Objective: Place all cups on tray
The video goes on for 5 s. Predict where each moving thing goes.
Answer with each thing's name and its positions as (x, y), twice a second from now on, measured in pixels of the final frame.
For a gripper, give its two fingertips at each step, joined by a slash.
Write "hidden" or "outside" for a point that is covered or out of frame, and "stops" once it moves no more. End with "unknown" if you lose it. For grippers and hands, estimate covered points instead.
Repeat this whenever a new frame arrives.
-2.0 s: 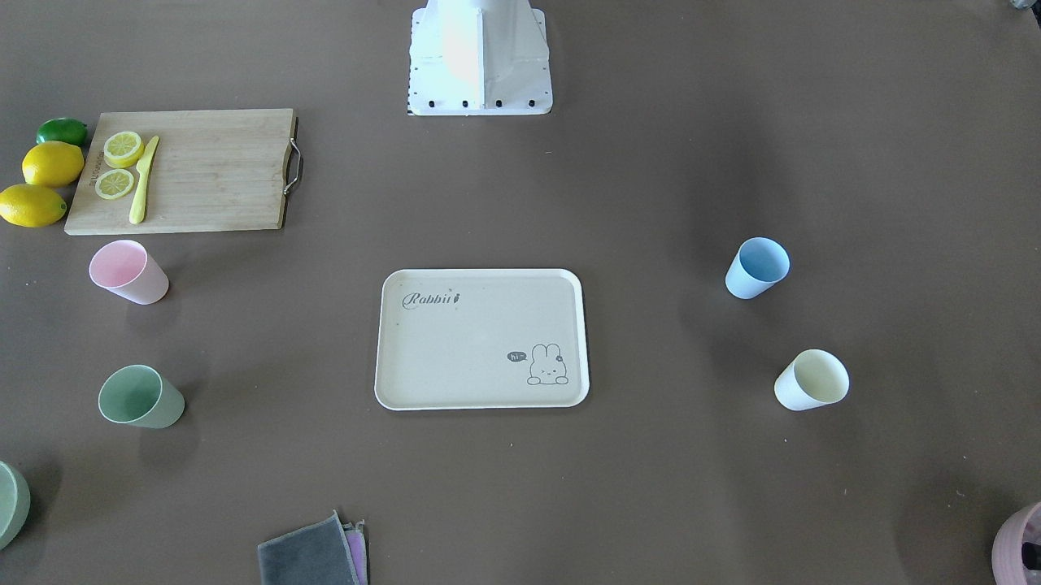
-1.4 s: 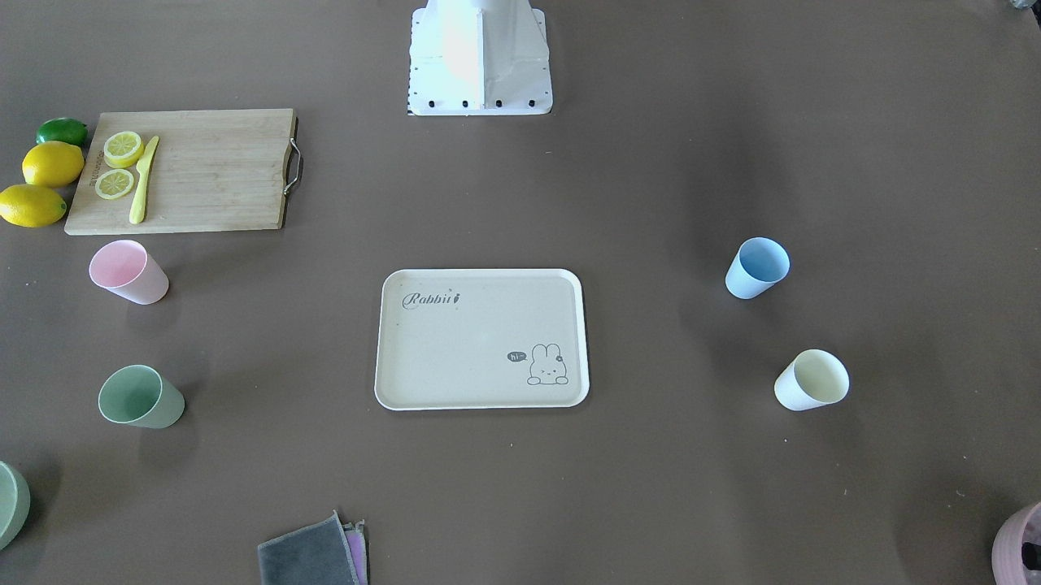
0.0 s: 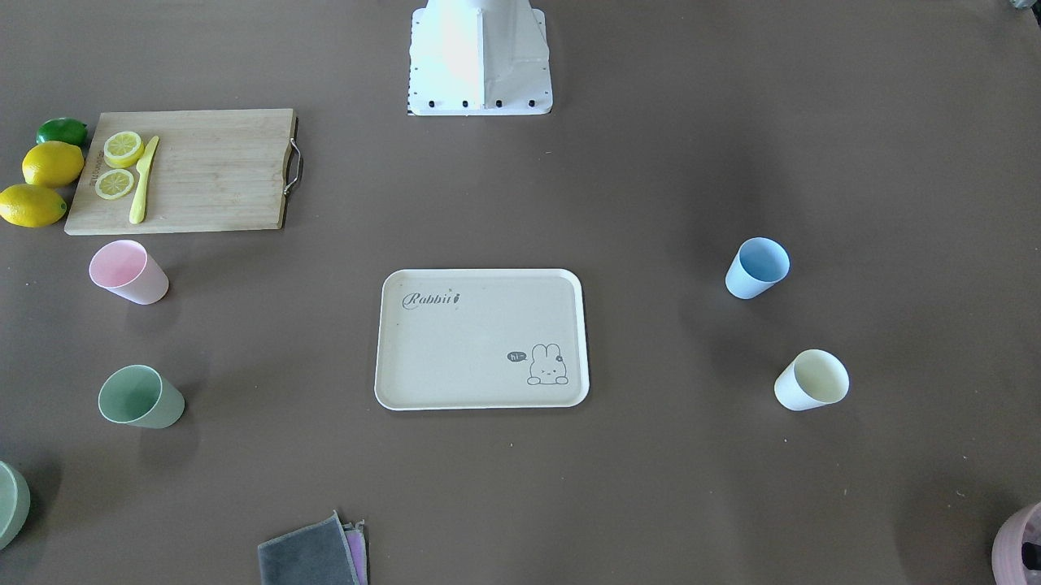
cream cup: (812, 380) (812, 380) (812, 380) (812, 380) (812, 380) (812, 380) (764, 375) (685, 365) (612, 357) (573, 357) (555, 357)
robot's left gripper: outside outside outside/(980, 318) (948, 380)/(886, 368) (896, 386)/(837, 373) (862, 389)/(812, 380) (825, 391)/(817, 390) (768, 397)/(766, 396) (619, 363)/(617, 363) (578, 362)/(575, 361) (606, 367)/(559, 361)
robot's right gripper: outside outside outside (55, 324)/outside (68, 321)/outside (73, 320)/outside (73, 321)/outside (72, 319)/outside (74, 317)/outside (76, 316)/(1, 321) (70, 309)/outside

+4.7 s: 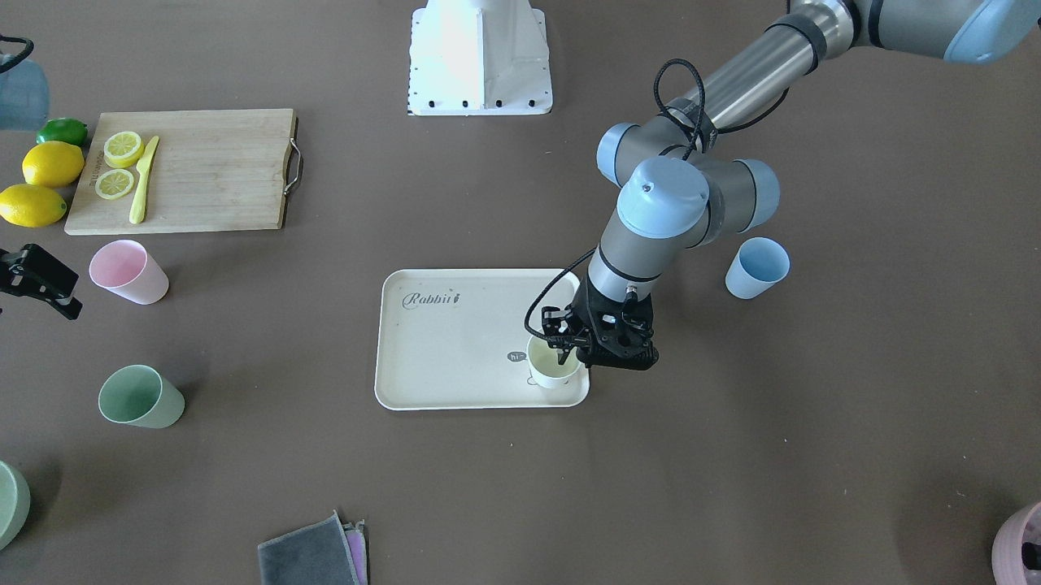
pink cup: (128, 271) (128, 271) (128, 271) (129, 271) (152, 270) (175, 268) (201, 267) (279, 272) (356, 278) (428, 283) (428, 283)
robot's left gripper: (584, 363)/(563, 360) (654, 370)/(589, 361) (870, 357)/(792, 335) (946, 355)/(866, 329) (948, 355)/(868, 330) (948, 357)/(868, 332) (949, 359)/(870, 335) (946, 361)/(868, 337) (944, 360)/(866, 337) (943, 359)/(866, 337) (925, 317)/(855, 301)
robot's right gripper: (75, 314)/outside (64, 298)/outside (74, 267)/(5, 270) (127, 265)/(62, 265) (132, 284)/(104, 285) (140, 284)/(137, 284) (201, 282)/(199, 282) (370, 281)/(367, 280) (411, 279)/(407, 278) (424, 286)/(381, 282) (343, 309)/(274, 304)

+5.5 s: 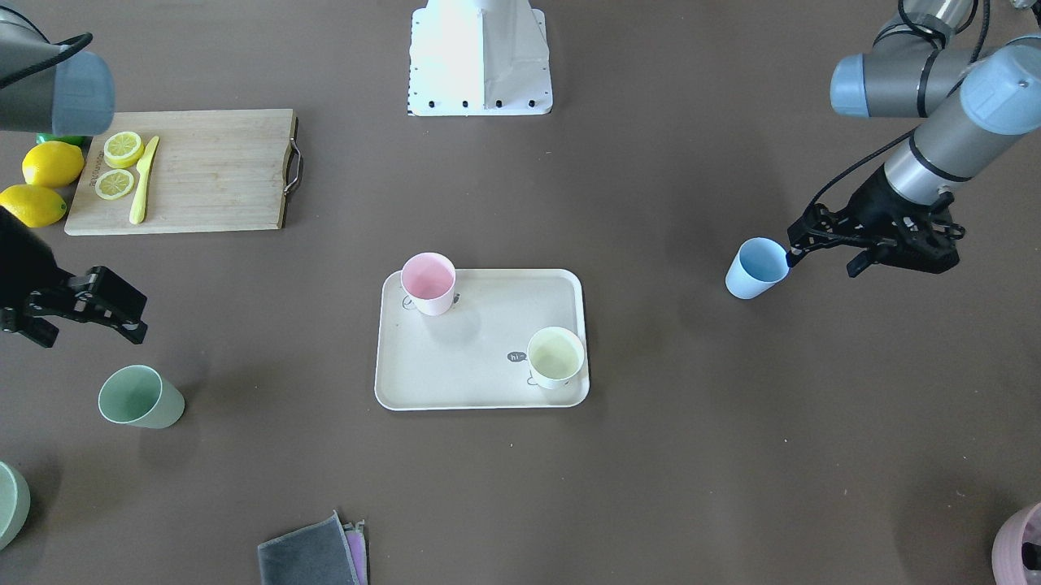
blue cup: (756, 268) (756, 268) (750, 268) (694, 266) (639, 267) (584, 274) (546, 281) stops
green cup: (140, 397) (140, 397) (140, 397) (140, 397) (140, 397) (140, 397) (140, 397) (140, 397) (140, 397) (140, 397) (199, 386)
robot's left gripper: (848, 273)/(791, 263) (817, 282)/(765, 274) (769, 279)/(741, 273) (709, 280)/(707, 279) (631, 276)/(629, 275) (567, 288)/(565, 288) (570, 294)/(547, 290) (688, 286)/(624, 273) (882, 282)/(814, 261) (914, 284)/(845, 262) (914, 288)/(845, 266)
robot's right gripper: (146, 336)/(64, 340) (78, 339)/outside (73, 338)/outside (67, 336)/outside (66, 335)/outside (69, 333)/outside (73, 332)/outside (92, 339)/(9, 347) (119, 381)/(46, 389) (143, 386)/(86, 392) (140, 390)/(132, 391)

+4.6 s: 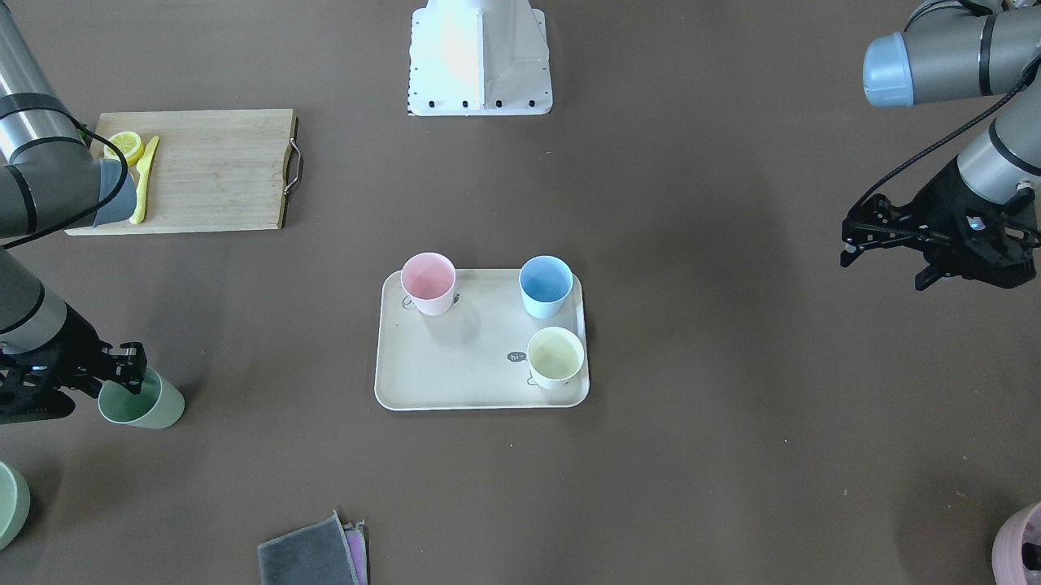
green cup: (140, 397) (213, 384) (287, 371) (347, 361) (377, 355) (407, 349) (428, 345) stops
robot's left gripper: (915, 285)/(845, 263) (913, 289)/(844, 267) (912, 289)/(844, 268) (909, 290)/(841, 268) (908, 290)/(840, 269) (919, 293)/(854, 274) (989, 286)/(924, 277) outside/(1027, 243) outside outside outside
robot's right gripper: (142, 387)/(96, 392) (146, 392)/(141, 393) (267, 381)/(264, 381) (405, 341)/(402, 340) (431, 349)/(388, 344) (325, 363)/(257, 361) (75, 330)/(0, 338) outside outside outside outside

